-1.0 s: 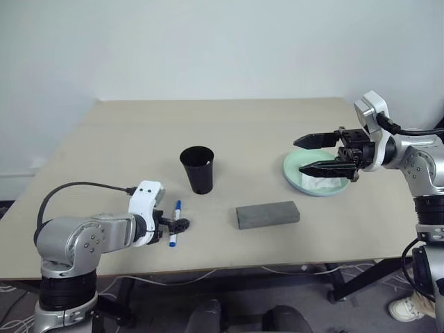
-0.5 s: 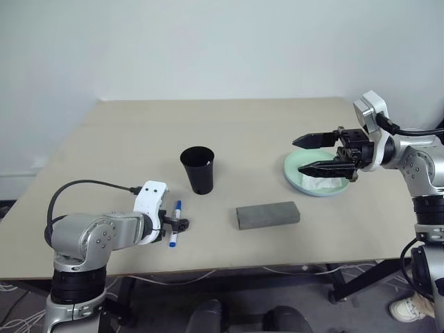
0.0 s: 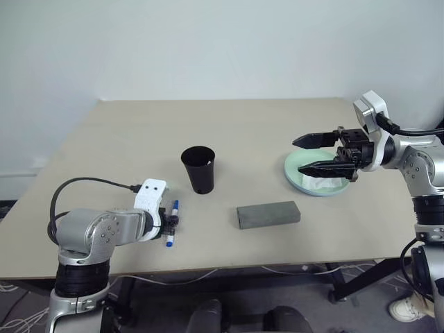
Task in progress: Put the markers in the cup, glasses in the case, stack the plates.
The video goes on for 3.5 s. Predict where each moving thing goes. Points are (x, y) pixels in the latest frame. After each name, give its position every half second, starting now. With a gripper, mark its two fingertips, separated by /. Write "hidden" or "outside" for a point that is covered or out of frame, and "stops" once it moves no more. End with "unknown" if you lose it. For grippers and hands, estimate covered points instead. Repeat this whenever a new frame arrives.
white marker with blue cap: (173, 223) (171, 223) (191, 199) (202, 154) (191, 122) (191, 140) (191, 158) (191, 169)
left gripper: (178, 221)/(169, 221) (176, 220)/(169, 218) (196, 199)/(191, 194) (206, 155)/(200, 150) (191, 122)/(182, 118) (169, 143)/(151, 135) (146, 164)/(121, 152) (113, 187)/(80, 175)
right gripper: (292, 143)/(298, 169) (292, 143)/(298, 169) (291, 143)/(297, 169) (290, 143)/(295, 169) (288, 142)/(294, 169) (286, 143)/(291, 170) (284, 144)/(289, 171) (281, 148)/(283, 176)

